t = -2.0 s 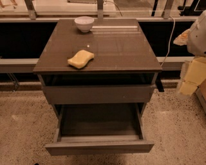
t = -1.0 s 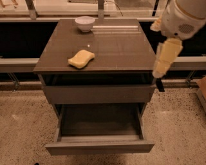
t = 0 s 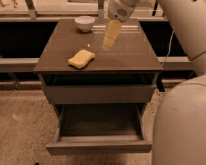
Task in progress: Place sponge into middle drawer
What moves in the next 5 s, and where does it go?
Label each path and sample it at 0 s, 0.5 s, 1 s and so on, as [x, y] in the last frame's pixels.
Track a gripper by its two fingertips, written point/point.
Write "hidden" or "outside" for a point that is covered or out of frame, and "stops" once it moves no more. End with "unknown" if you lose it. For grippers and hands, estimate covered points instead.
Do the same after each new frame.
yellow sponge: [81, 59] [81, 59] [81, 59] [81, 59] [81, 58] [82, 55] [83, 53] [105, 57] [127, 61] [126, 62] [127, 73]
robot gripper: [106, 49]/[105, 16] [97, 55]/[96, 25] [93, 60]/[91, 31] [88, 64]/[85, 40] [86, 64]/[82, 45] [85, 61]/[82, 47] [84, 58]/[82, 49] [105, 60]/[103, 53] [126, 61]/[125, 56] [125, 63]/[124, 57] [125, 73]/[125, 68]

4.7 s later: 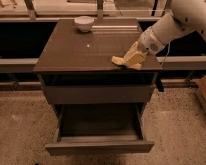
yellow sponge: [126, 63] [128, 77] [126, 88] [123, 98] [121, 105] [120, 108] [119, 109] [117, 110] [115, 113] [112, 116] [111, 119]
robot gripper: [125, 64]/[124, 59] [126, 78]/[125, 72] [124, 89]/[124, 83] [121, 99]/[121, 93] [118, 105]/[119, 100] [118, 109]/[118, 104] [117, 110]/[117, 105] [115, 111]/[116, 106] [115, 115]/[115, 111] [112, 118]/[113, 114] [110, 122]/[111, 117]

